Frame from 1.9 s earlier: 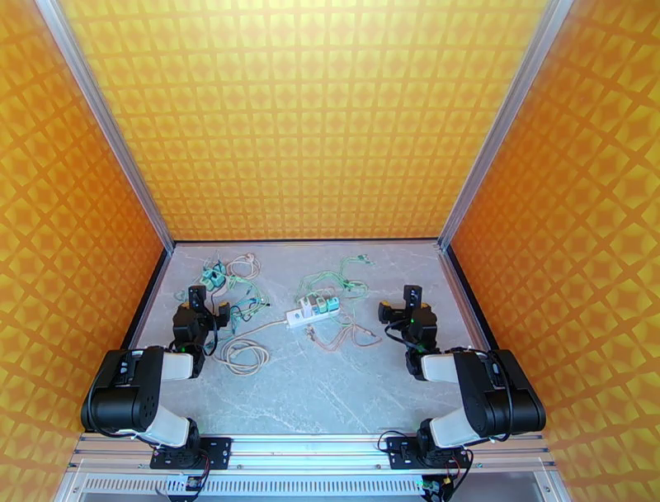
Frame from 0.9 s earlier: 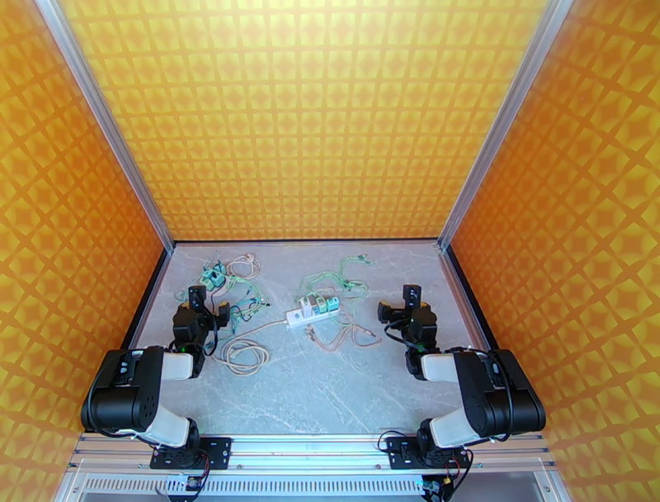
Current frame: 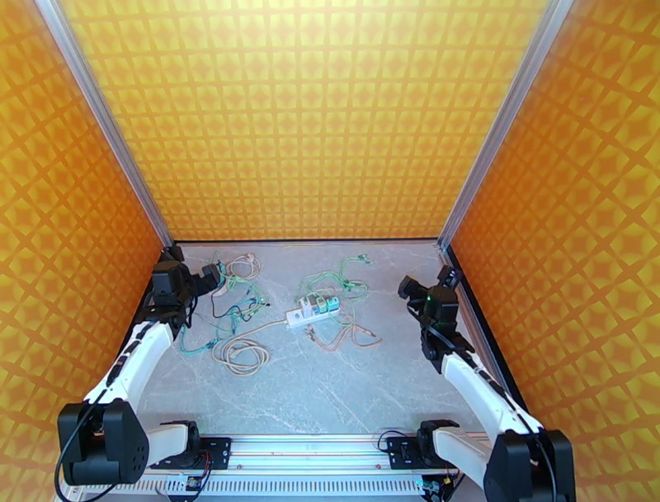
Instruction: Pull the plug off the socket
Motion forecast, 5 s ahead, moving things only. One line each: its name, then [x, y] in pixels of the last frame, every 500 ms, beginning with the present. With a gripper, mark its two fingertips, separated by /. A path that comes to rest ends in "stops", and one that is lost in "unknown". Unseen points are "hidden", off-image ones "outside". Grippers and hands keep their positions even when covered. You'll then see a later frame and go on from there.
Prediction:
left gripper: [185, 276]/[216, 272] [221, 283]/[243, 288] [258, 289]/[271, 304] [283, 297]/[292, 317] [292, 307]/[302, 326] [300, 317]/[312, 335] [301, 318]/[313, 331] [304, 312]/[313, 324] [305, 308]/[313, 320] [306, 306]/[313, 319] [304, 302]/[312, 317]
right gripper: [407, 283]/[444, 291] [379, 301]/[406, 298] [350, 319]/[368, 304] [336, 327]/[348, 306] [343, 322]/[356, 302] [350, 316]/[363, 298] [355, 322]/[368, 304] [356, 324]/[368, 307] [353, 326]/[365, 308] stops

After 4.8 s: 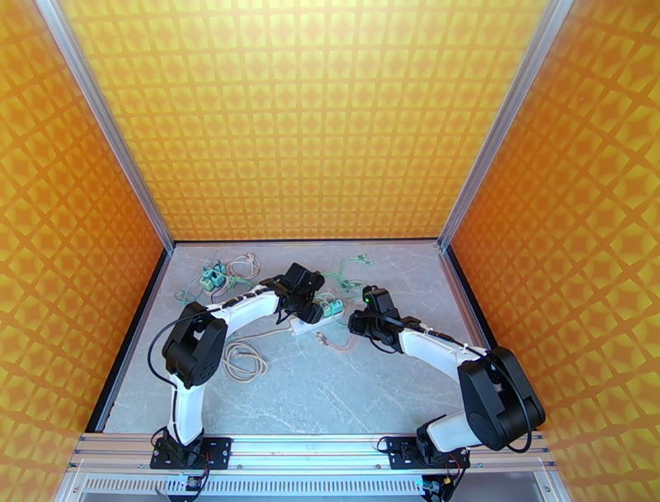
left gripper: [306, 307]/[313, 319] [299, 294]/[310, 314] [295, 297]/[306, 317] [290, 303]/[302, 323] [291, 304]/[302, 324] [296, 302]/[306, 322] [302, 297]/[310, 318] [296, 292]/[303, 307] [289, 285]/[295, 297] [280, 283]/[290, 298] [284, 287]/[296, 304]
right gripper: [350, 326]/[362, 309] [347, 326]/[359, 308] [343, 321]/[352, 303] [338, 315]/[345, 298] [337, 311]/[341, 296] [337, 309]/[339, 297] stops

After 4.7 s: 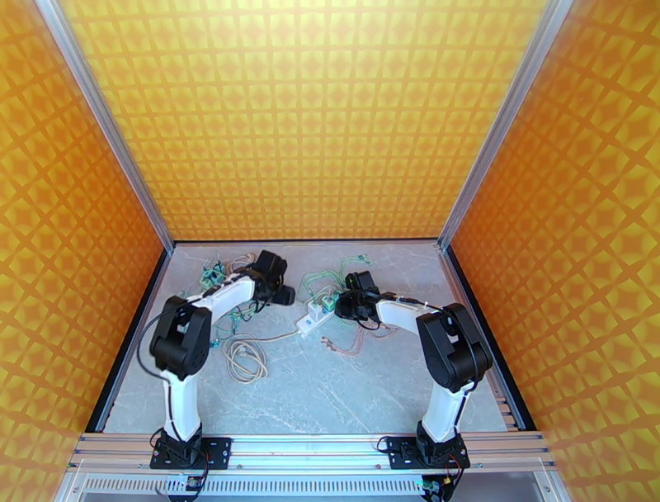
left gripper: [276, 283]/[289, 301] [288, 289]/[300, 307] [300, 295]/[312, 313] [307, 298]/[318, 315] [310, 300]/[321, 314] [311, 303]/[320, 314] [311, 308]/[319, 318] [314, 315]/[322, 326] stops
right gripper: [336, 312]/[337, 301] [336, 312]/[337, 301] [336, 312]/[337, 301] [336, 312]/[337, 300] [336, 312]/[337, 300] [341, 307]/[342, 292] [346, 304]/[347, 287] [350, 310]/[343, 295] stops

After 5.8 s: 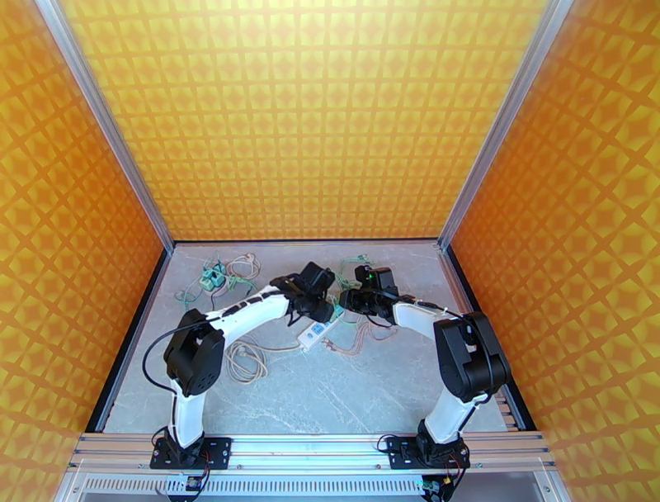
left gripper: [315, 307]/[324, 317] [302, 307]/[312, 317] [290, 308]/[299, 318] [283, 308]/[293, 321] [288, 305]/[296, 323] [295, 303]/[302, 324] [304, 310]/[314, 332] [313, 317]/[325, 339] [315, 316]/[328, 337] [316, 314]/[329, 332] [320, 311]/[331, 328]
right gripper: [346, 312]/[339, 297] [348, 313]/[342, 298] [350, 314]/[344, 299] [351, 312]/[345, 297] [351, 311]/[348, 294] [353, 312]/[351, 296] [355, 314]/[353, 298] [356, 315]/[354, 299] [355, 314]/[351, 300] [352, 312]/[345, 300] [351, 312]/[343, 300]

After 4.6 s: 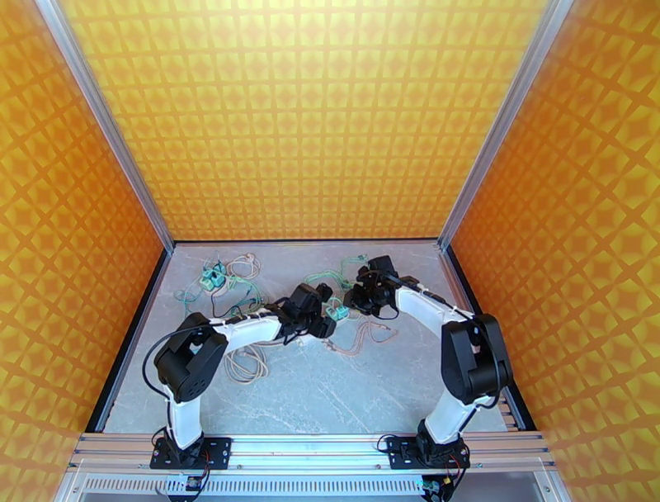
left gripper: [317, 313]/[329, 332] [320, 311]/[331, 327] [324, 309]/[334, 323] [326, 311]/[335, 323] [326, 313]/[336, 323] [323, 309]/[332, 319] [318, 299]/[327, 310] [313, 290]/[322, 300] [312, 284]/[321, 295] [315, 283]/[325, 297] [318, 282]/[330, 299]

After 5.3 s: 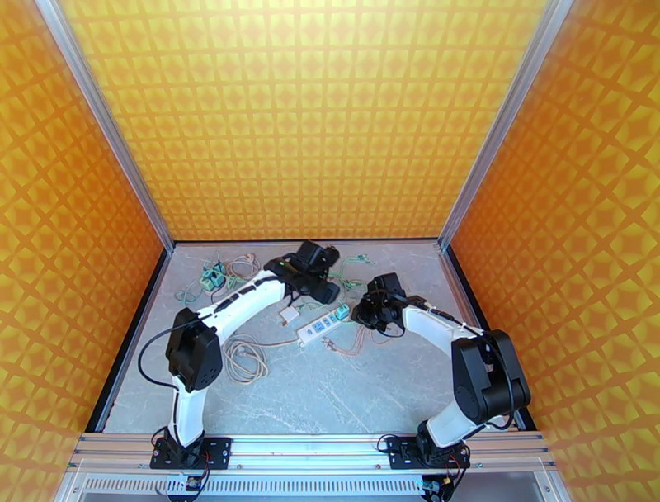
left gripper: [320, 282]/[333, 300] [327, 291]/[339, 306] [335, 299]/[345, 311] [339, 305]/[348, 315] [337, 305]/[346, 315] [335, 305]/[344, 315] [336, 305]/[345, 315] [336, 305]/[345, 315] [337, 304]/[346, 314] stops
right gripper: [357, 323]/[351, 311] [358, 324]/[353, 312] [360, 324]/[355, 313] [360, 323]/[355, 313] [358, 319]/[352, 309] [357, 319]/[351, 309] [344, 324]/[343, 314] [331, 330]/[336, 318] [323, 333]/[331, 322] stops

